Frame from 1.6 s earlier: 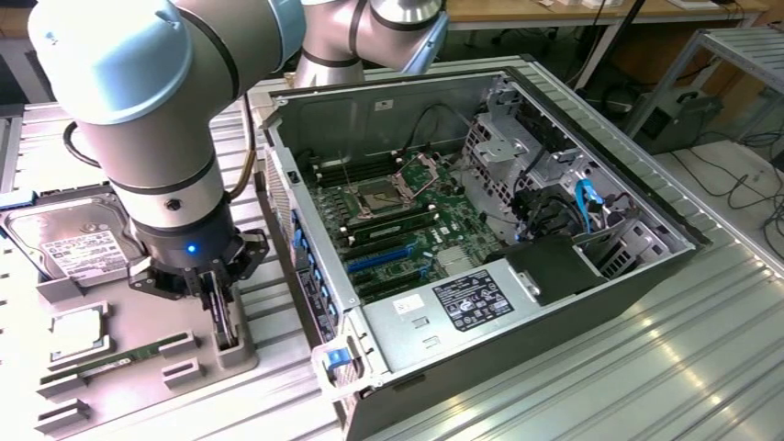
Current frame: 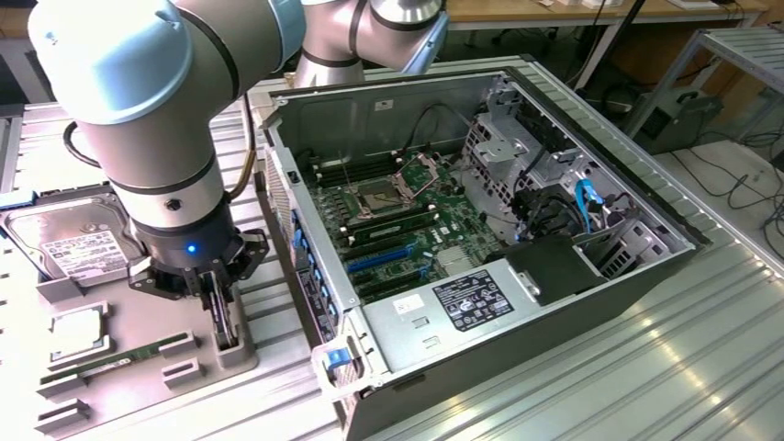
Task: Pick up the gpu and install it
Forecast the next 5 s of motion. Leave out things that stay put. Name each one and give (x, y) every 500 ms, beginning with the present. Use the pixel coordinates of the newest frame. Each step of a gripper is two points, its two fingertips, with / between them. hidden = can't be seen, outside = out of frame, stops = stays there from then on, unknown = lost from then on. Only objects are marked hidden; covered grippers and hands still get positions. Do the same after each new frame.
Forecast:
black graphics card: (217, 303) (216, 301) (216, 299) (215, 297) (213, 292) (211, 286) (209, 281) (207, 276) (205, 271) (203, 266) (202, 260)
gripper: (227, 299)/(211, 304) (227, 299)/(211, 304) (226, 297)/(210, 301) (225, 293)/(209, 298) (223, 288)/(207, 293) (221, 283)/(205, 288) (220, 276)/(202, 281) (218, 272)/(200, 277) (217, 268)/(199, 273) (215, 263)/(197, 268) (214, 259)/(195, 264)

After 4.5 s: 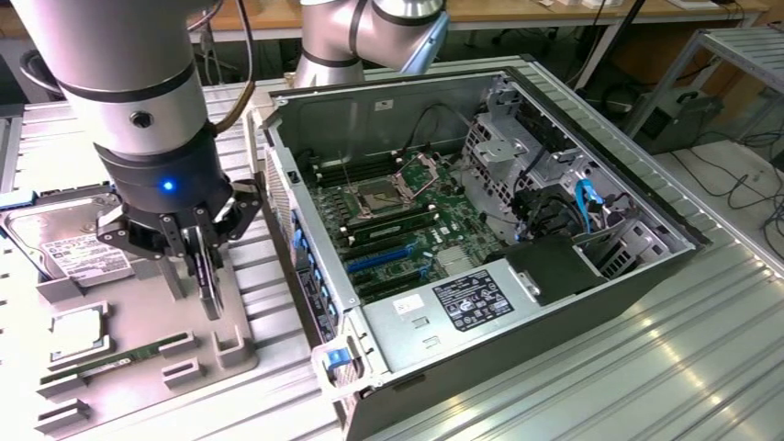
black graphics card: (203, 266) (202, 260) (200, 254) (198, 248) (195, 241) (193, 234) (190, 227) (186, 218) (183, 209) (186, 199) (198, 188)
gripper: (215, 263)/(197, 268) (214, 259)/(195, 264) (212, 254)/(194, 259) (210, 247)/(191, 252) (208, 240)/(189, 245) (206, 233)/(186, 238) (204, 225)/(183, 230) (201, 218)/(180, 222) (199, 209)/(177, 214) (196, 200)/(174, 205) (193, 189)/(170, 194)

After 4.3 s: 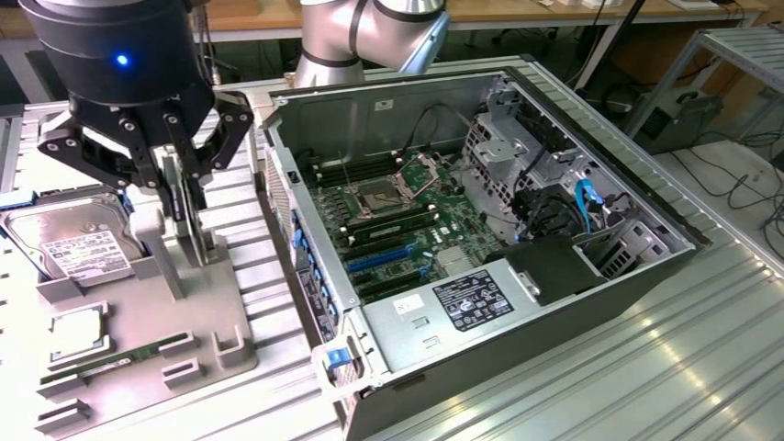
black graphics card: (181, 203) (193, 192) (205, 182) (217, 171) (229, 160) (275, 149) (304, 145) (317, 143) (321, 142) (326, 141) (331, 140)
gripper: (197, 204)/(175, 209) (194, 193)/(172, 198) (192, 183)/(168, 188) (189, 169)/(164, 174) (234, 161)/(211, 166) (281, 153)/(260, 157) (314, 147)/(294, 151) (321, 146)/(302, 150) (326, 145)/(306, 149) (330, 145)/(311, 148) (335, 144)/(316, 148)

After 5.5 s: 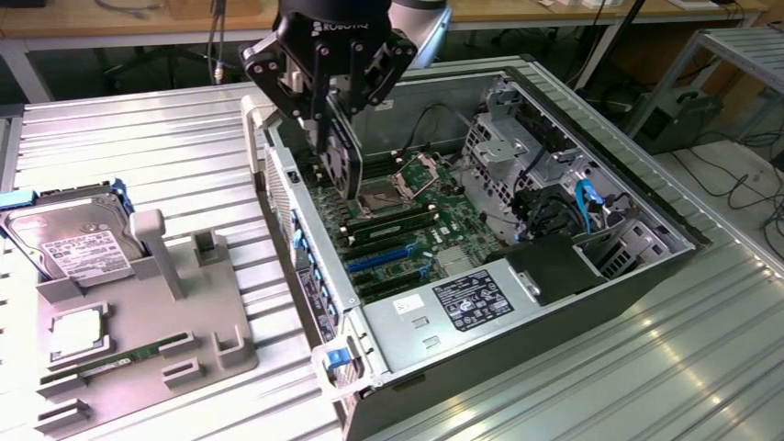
black graphics card: (337, 140) (342, 139) (348, 138) (353, 137) (358, 136) (363, 135) (369, 134) (375, 133) (381, 132) (387, 131) (392, 130)
gripper: (339, 143)/(321, 147) (344, 142)/(325, 146) (348, 141)/(330, 145) (353, 141)/(334, 144) (357, 140)/(339, 144) (362, 139)/(344, 143) (368, 138)/(351, 142) (374, 137)/(356, 141) (379, 136)/(362, 140) (384, 135)/(367, 139) (389, 134)/(372, 138)

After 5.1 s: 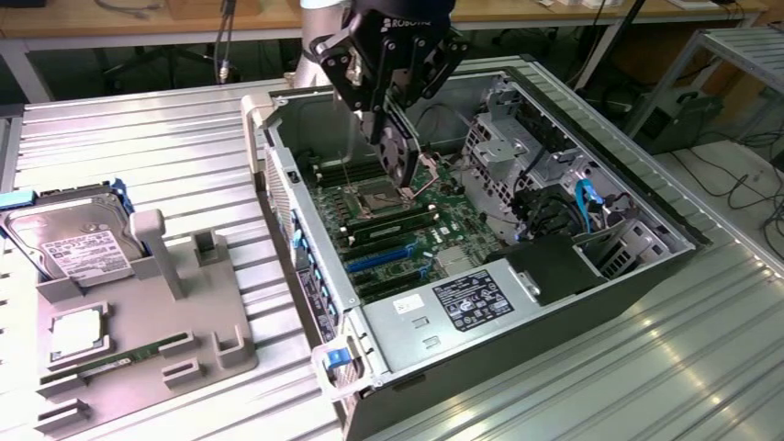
black graphics card: (393, 130) (398, 129) (403, 128) (408, 128) (413, 127) (419, 126) (424, 125) (429, 124) (434, 123) (439, 122) (443, 121)
gripper: (390, 134)/(373, 138) (395, 133)/(378, 137) (400, 133)/(383, 136) (405, 132)/(388, 135) (410, 131)/(394, 134) (416, 130)/(400, 133) (421, 129)/(405, 132) (427, 128)/(411, 131) (432, 127)/(417, 130) (437, 126)/(422, 129) (443, 125)/(427, 128)

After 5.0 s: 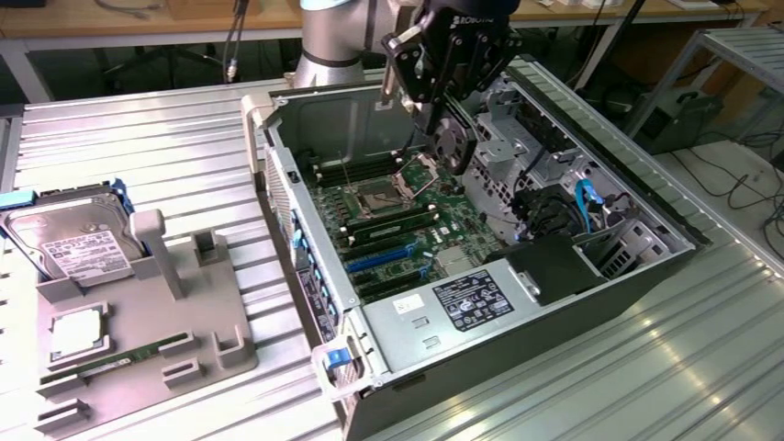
black graphics card: (443, 121) (449, 121) (454, 120) (460, 119) (465, 118) (469, 118) stops
gripper: (443, 125)/(427, 128) (448, 125)/(433, 128) (454, 124)/(439, 127) (461, 123)/(446, 126) (466, 122)/(452, 125) stops

